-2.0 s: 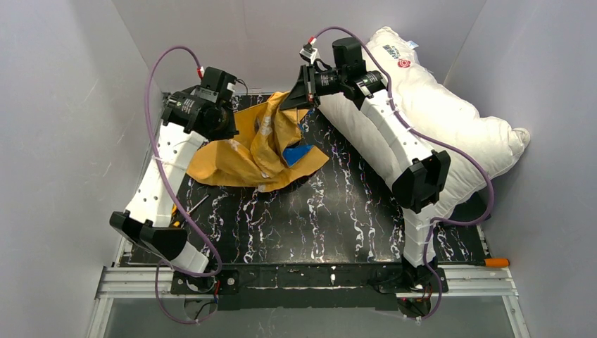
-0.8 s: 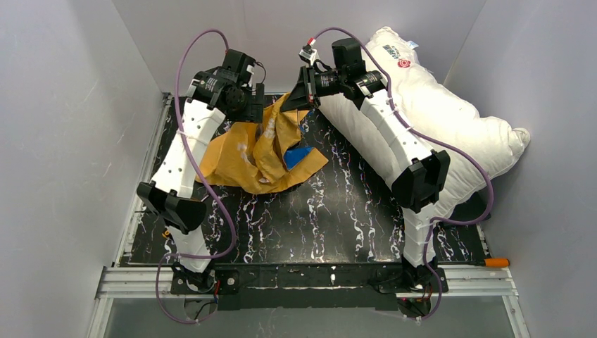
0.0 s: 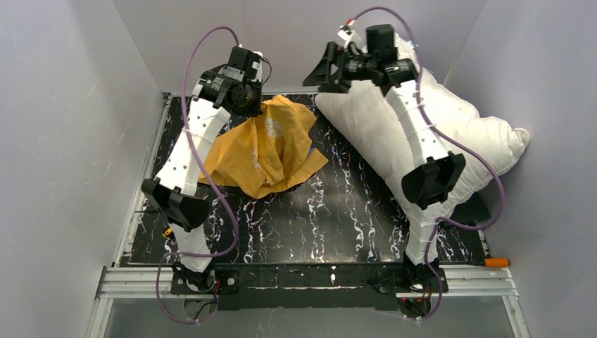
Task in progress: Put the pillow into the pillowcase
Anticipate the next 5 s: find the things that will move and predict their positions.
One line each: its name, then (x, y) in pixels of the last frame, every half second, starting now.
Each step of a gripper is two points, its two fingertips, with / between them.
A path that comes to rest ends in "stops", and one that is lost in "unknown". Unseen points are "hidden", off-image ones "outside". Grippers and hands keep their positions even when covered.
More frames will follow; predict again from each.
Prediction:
white pillow: (417, 129) (417, 129) (417, 129) (415, 129) (413, 132) (405, 149) (383, 182) (371, 177) (366, 177) (361, 174) (371, 162)
orange and blue pillowcase: (265, 149) (258, 155) (257, 157) (258, 155) (255, 152) (251, 153) (247, 162) (253, 157) (247, 154) (239, 155) (236, 154)
left gripper: (257, 114)/(261, 112) (241, 115)/(245, 112) (244, 119)/(248, 117) (246, 114)/(250, 111) (242, 104)/(245, 100) (246, 97)/(250, 94) (272, 98)/(275, 94) (297, 103)/(300, 99) (274, 96)/(277, 92) (254, 92)/(257, 89) (231, 86)/(234, 83)
right gripper: (304, 83)/(320, 91) (387, 43)/(408, 56) (393, 48)/(409, 62) (392, 55)/(401, 64) (391, 57)/(394, 61) (373, 81)/(376, 85) (335, 135)/(338, 139) (318, 117)/(322, 121) (297, 126)/(300, 130) (293, 124)/(297, 128) (319, 99)/(323, 103)

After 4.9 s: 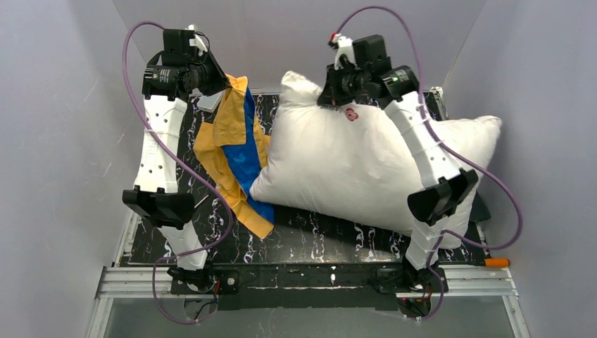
white pillow: (369, 163) (381, 154) (381, 177) (377, 180) (374, 178) (372, 177) (370, 176) (368, 175) (398, 144) (401, 141) (365, 140)
orange and blue pillowcase: (235, 154) (242, 153) (257, 160) (261, 158) (259, 152) (256, 143) (252, 132) (248, 121) (253, 126) (257, 138) (250, 144)
left gripper: (228, 87)/(230, 83) (257, 83)/(260, 79) (302, 94)/(304, 90) (308, 97)/(311, 93) (293, 93)/(295, 89) (279, 84)/(281, 80) (264, 73)/(265, 69) (249, 62)/(250, 58) (229, 61)/(231, 58) (225, 85)/(227, 82) (236, 102)/(239, 99)
right gripper: (317, 101)/(321, 105) (335, 90)/(338, 94) (323, 90)/(334, 102) (303, 108)/(320, 117) (296, 122)/(312, 127) (297, 122)/(310, 126) (299, 120)/(308, 124) (301, 118)/(305, 121) (361, 72)/(363, 76) (364, 64)/(367, 69) (326, 64)/(329, 67)

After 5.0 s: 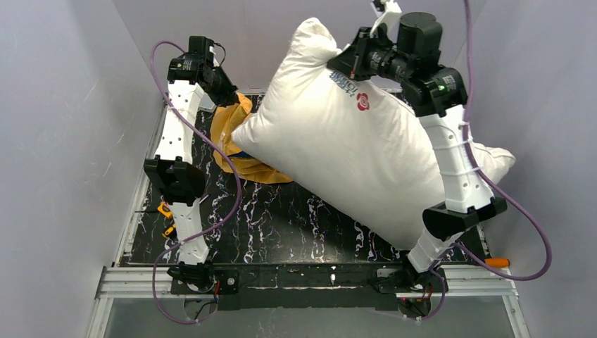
white pillow: (366, 140) (358, 144) (352, 147) (349, 151) (346, 156) (344, 153) (334, 144) (331, 161) (329, 174) (324, 178) (327, 170)
orange and blue pillowcase: (250, 145) (248, 140) (247, 136) (243, 128) (239, 120) (229, 108) (230, 102) (218, 131) (212, 149) (211, 149) (216, 141)
left gripper: (236, 103)/(239, 99) (233, 97)/(236, 93) (231, 91)/(233, 87) (234, 78)/(236, 74) (237, 65)/(239, 61) (227, 48)/(228, 44) (232, 52)/(233, 49) (233, 61)/(233, 58) (236, 70)/(237, 66) (243, 71)/(244, 67) (247, 64)/(249, 61)
right gripper: (326, 63)/(329, 67) (317, 65)/(320, 69) (308, 67)/(311, 71) (295, 77)/(298, 82) (282, 88)/(286, 92) (281, 80)/(284, 83) (278, 71)/(281, 75) (264, 97)/(267, 101) (253, 119)/(257, 123) (241, 130)/(245, 134) (257, 108)/(260, 112)

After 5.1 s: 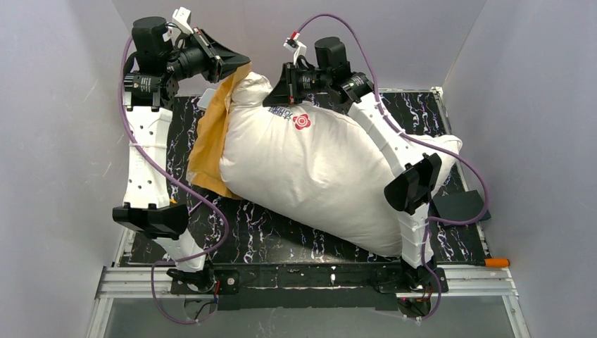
white pillow: (328, 168) (325, 178) (322, 173) (335, 162) (333, 169) (327, 170) (328, 174) (326, 176) (319, 177) (313, 172) (325, 164)
orange and blue pillowcase: (217, 138) (212, 147) (216, 133) (234, 112) (232, 125) (228, 132) (228, 136) (224, 136) (218, 130) (219, 122) (232, 111)
left gripper: (248, 63)/(250, 59) (261, 57)/(262, 53) (278, 64)/(279, 60) (289, 67)/(290, 63) (293, 58)/(294, 54) (292, 71)/(293, 67) (286, 77)/(288, 74) (267, 68)/(269, 64) (259, 54)/(261, 50) (273, 54)/(274, 51) (291, 70)/(292, 66)
right gripper: (262, 102)/(265, 106) (251, 118)/(254, 121) (249, 106)/(252, 109) (278, 81)/(281, 85) (270, 92)/(272, 96) (267, 94)/(270, 98) (274, 103)/(279, 106) (268, 109)/(273, 113) (255, 112)/(257, 115) (251, 103)/(254, 107) (271, 88)/(273, 92)

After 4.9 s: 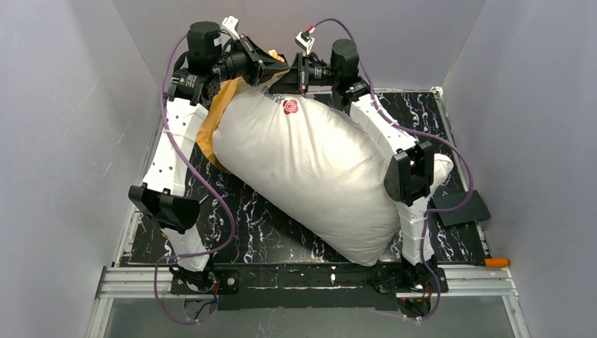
white pillow: (325, 163) (331, 164) (341, 167) (346, 171) (350, 173) (351, 171) (351, 168) (354, 161) (364, 153) (375, 147) (375, 154)
orange and blue pillowcase: (230, 111) (247, 110) (264, 102) (271, 104) (277, 105) (278, 104) (279, 104) (273, 107) (276, 111) (288, 115) (291, 114)
left gripper: (288, 68)/(289, 64) (307, 84)/(309, 80) (298, 96)/(306, 89) (266, 106)/(285, 92) (232, 130)/(257, 112) (234, 147)/(251, 134) (236, 132)/(240, 128) (238, 142)/(241, 138) (262, 162)/(264, 158) (285, 158)/(285, 146) (285, 140)/(279, 103)
right gripper: (269, 89)/(271, 92) (285, 83)/(288, 87) (301, 82)/(304, 86) (311, 89)/(314, 93) (320, 93)/(323, 97) (322, 91)/(325, 95) (325, 87)/(328, 91) (332, 80)/(335, 84) (335, 75)/(337, 79) (341, 72)/(343, 75) (342, 79)/(344, 83)

